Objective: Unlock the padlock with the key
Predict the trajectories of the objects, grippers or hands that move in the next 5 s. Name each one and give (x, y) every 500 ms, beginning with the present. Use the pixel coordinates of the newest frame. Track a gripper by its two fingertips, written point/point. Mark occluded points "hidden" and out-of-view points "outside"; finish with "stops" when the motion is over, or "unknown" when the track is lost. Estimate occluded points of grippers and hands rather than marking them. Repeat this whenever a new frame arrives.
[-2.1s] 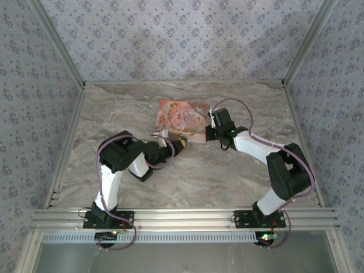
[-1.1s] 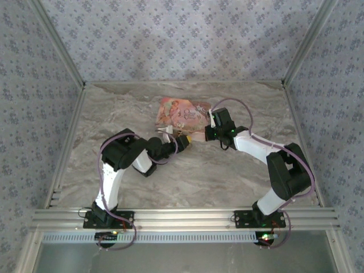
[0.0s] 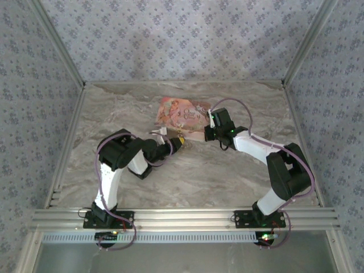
pink illustrated box: (183, 119) (183, 119) (187, 121) (191, 121) (195, 120) (198, 119) (200, 119) stops
small blue padlock: (182, 137) (181, 138) (183, 139) (185, 138) (189, 136) (192, 133) (195, 133) (197, 133) stops
small keys on a ring: (186, 144) (186, 144) (187, 146) (188, 145) (191, 144) (195, 143) (197, 143) stops
robot's left gripper: (182, 140)/(182, 139) (181, 141)/(182, 141) (183, 142)/(184, 142) (187, 143)/(188, 142) (190, 139)/(191, 138) (193, 136)/(193, 136) (196, 137)/(196, 136) stops
robot's right gripper: (208, 130)/(208, 130) (210, 127)/(211, 127) (213, 136)/(213, 136) (214, 146)/(214, 146) (207, 146)/(207, 146) (201, 146)/(201, 146) (200, 144)/(200, 145) (201, 142)/(201, 143) stops

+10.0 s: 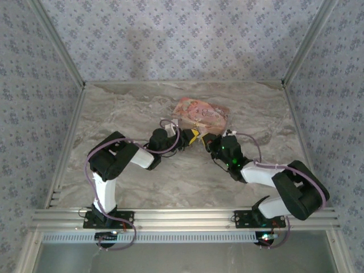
robot's right gripper: (203, 136)/(203, 136) (202, 136)/(203, 136) (201, 135)/(201, 135) (200, 135)/(200, 136) (199, 135)/(199, 135) (199, 133)/(199, 134) (198, 132)/(198, 132) (197, 131)/(197, 132) (198, 133)/(199, 136) (205, 137)/(207, 141) (201, 144)/(203, 146)

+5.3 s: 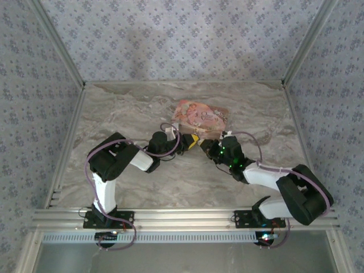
small blue padlock: (197, 135) (197, 135) (197, 136) (197, 136) hidden hidden hidden (195, 137) (192, 141) (191, 144) (191, 144)
robot's left gripper: (197, 139)/(197, 138) (197, 138)/(197, 138) (197, 139)/(197, 139) (197, 140)/(197, 139) (197, 139)/(197, 138) (196, 139)/(197, 138) (196, 139)/(196, 138) (195, 140)/(195, 140) (191, 147)/(193, 144) (188, 146)/(191, 143) (172, 136)/(177, 132)
robot's right gripper: (200, 143)/(201, 145) (200, 142)/(200, 142) (203, 145)/(208, 148) (198, 144)/(205, 144) (194, 147)/(202, 144) (196, 146)/(202, 143) (198, 145)/(198, 144) (197, 146)/(197, 146) (196, 153)/(196, 153) stops

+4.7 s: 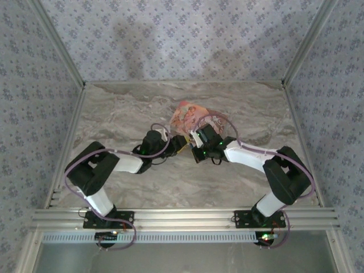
robot's left gripper: (185, 144)/(188, 140) (165, 134)/(170, 130) (183, 149)/(189, 145) (188, 146)/(189, 144) (188, 145)/(189, 144) (188, 145)/(188, 144) (188, 145)/(189, 145) (188, 145)/(188, 144) (185, 145)/(186, 145) (172, 140)/(176, 136) (175, 148)/(181, 143)
robot's right gripper: (195, 153)/(195, 153) (195, 152)/(195, 152) (192, 153)/(192, 153) (190, 153)/(190, 153) (193, 153)/(200, 149) (192, 154)/(197, 151) (186, 154)/(192, 151) (188, 151)/(188, 151) (186, 151)/(186, 151) (187, 152)/(187, 152) (184, 154)/(185, 154)

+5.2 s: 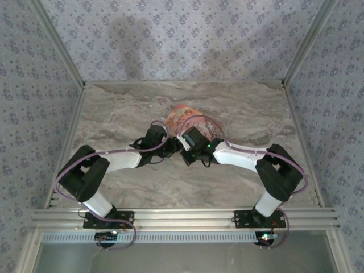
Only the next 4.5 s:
robot's left gripper: (179, 148)/(184, 144) (184, 146)/(186, 145) (187, 144)/(187, 144) (186, 144)/(186, 144) (186, 144)/(186, 144) (186, 144)/(186, 144) (185, 144)/(185, 144) (185, 145)/(185, 145) (184, 144)/(184, 144) (178, 147)/(182, 143)
robot's right gripper: (185, 154)/(185, 154) (187, 153)/(187, 152) (183, 151)/(189, 147) (186, 153)/(191, 150) (185, 152)/(191, 149) (188, 150)/(188, 150) (184, 152)/(189, 150) (184, 152)/(189, 149) (186, 151)/(187, 151) (186, 152)/(186, 151)

